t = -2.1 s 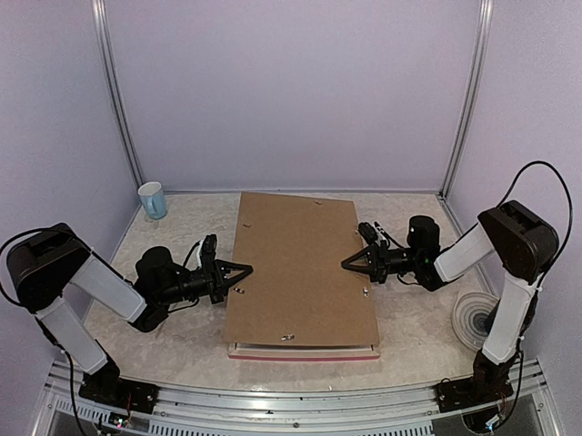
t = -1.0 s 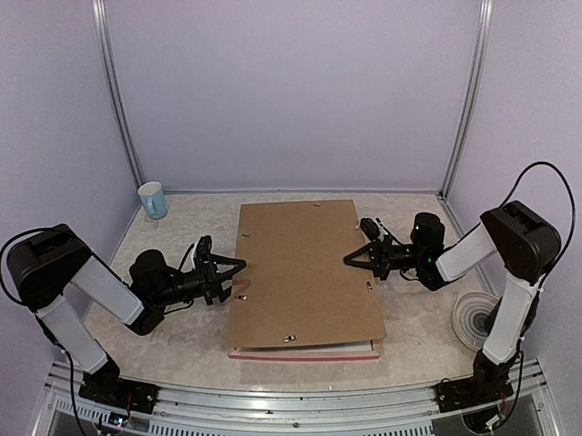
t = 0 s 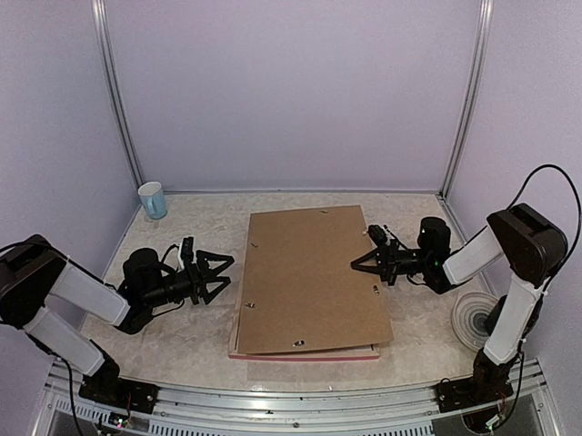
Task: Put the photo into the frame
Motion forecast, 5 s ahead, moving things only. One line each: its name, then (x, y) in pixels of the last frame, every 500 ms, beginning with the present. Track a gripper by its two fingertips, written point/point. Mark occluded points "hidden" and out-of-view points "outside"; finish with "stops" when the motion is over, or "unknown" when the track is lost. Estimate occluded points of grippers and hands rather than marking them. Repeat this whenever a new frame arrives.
robot's left gripper: (228, 279)/(232, 259) (218, 277)/(226, 257) (210, 282)/(224, 264) (213, 290)/(229, 274) (220, 292)/(235, 278) (225, 296)/(239, 283) (229, 297)/(242, 285) (234, 297)/(244, 287) stops
robot's right gripper: (353, 265)/(353, 266) (352, 269)/(352, 270) (352, 267)/(352, 267) (350, 267)/(350, 268) (348, 267)/(348, 268) (348, 267)/(348, 268) (348, 268)/(348, 268) (344, 269)/(344, 270) (341, 269)/(341, 269) (339, 269)/(340, 270) (337, 270)/(341, 278)

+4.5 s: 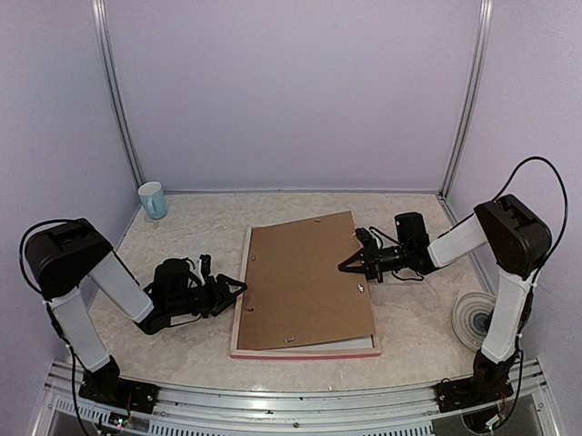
robot's left gripper: (237, 296)/(246, 286) (237, 296)/(246, 286) (237, 297)/(246, 287) (237, 297)/(246, 287) (237, 297)/(246, 287) (237, 297)/(246, 287) (235, 291)/(243, 281) (228, 282)/(237, 271) (226, 279)/(236, 269) (210, 276)/(236, 265) (213, 281)/(244, 276)
robot's right gripper: (339, 269)/(340, 270) (337, 270)/(341, 278) (335, 266)/(345, 276) (335, 269)/(350, 278) (339, 274)/(357, 279) (342, 272)/(364, 277) (339, 251)/(366, 259) (333, 217)/(352, 235) (329, 204)/(344, 223) (344, 231)/(373, 232) (356, 262)/(386, 258)

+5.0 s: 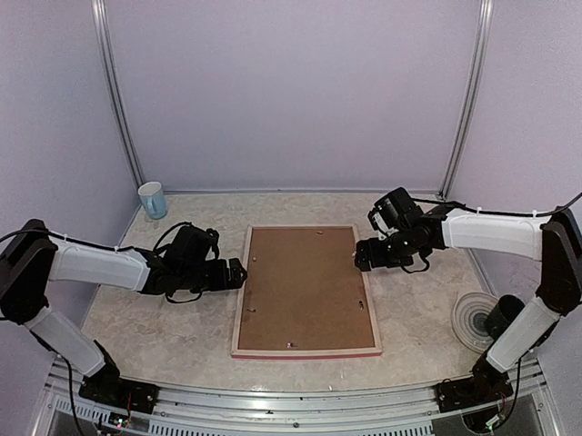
robot's left gripper: (215, 279)/(246, 275) (230, 262)/(259, 261) (240, 246)/(271, 250) (263, 243)/(291, 251) (270, 247)/(295, 256) stops
robot's right gripper: (356, 263)/(386, 260) (351, 252)/(380, 248) (352, 251)/(381, 247) (351, 236)/(380, 234) (349, 238)/(377, 236) (353, 246)/(381, 243) (355, 247)/(383, 245) (356, 251)/(382, 247) stops

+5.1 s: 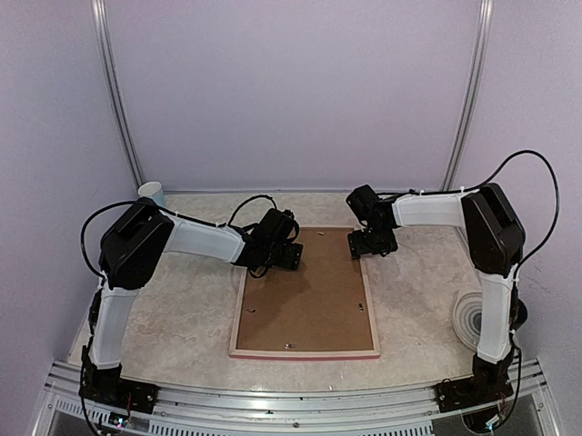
robot's right gripper: (357, 255)/(383, 250) (358, 256)/(384, 251) (355, 249)/(384, 242) (350, 285)/(378, 273) (356, 300)/(385, 287) (352, 308)/(382, 296) (356, 309)/(384, 298) (359, 309)/(387, 298) (363, 309)/(391, 297) stops

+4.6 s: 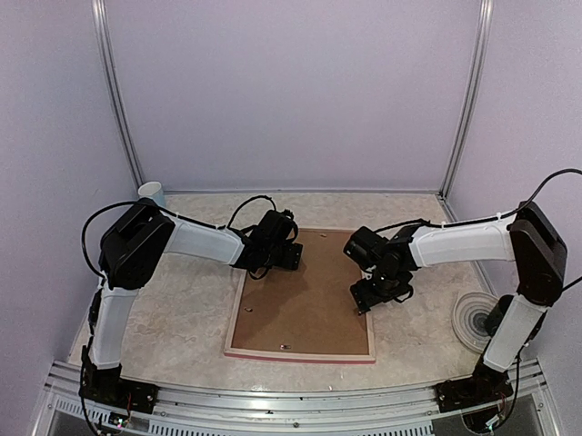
robot's left gripper: (273, 250)/(298, 256) (273, 250)/(298, 256) (273, 250)/(298, 256) (273, 250)/(298, 256) (273, 250)/(298, 256) (273, 250)/(299, 255) (260, 247)/(290, 252) (227, 254)/(259, 257) (226, 260)/(256, 261) (228, 252)/(257, 252) (232, 258)/(257, 258)
robot's right gripper: (361, 305)/(389, 293) (361, 307)/(388, 295) (363, 311)/(388, 297) (361, 313)/(386, 297) (361, 310)/(387, 295) (359, 288)/(386, 281) (358, 292)/(383, 287) (357, 284)/(377, 282) (360, 287)/(369, 287) (364, 284)/(371, 284) (364, 284)/(371, 283)

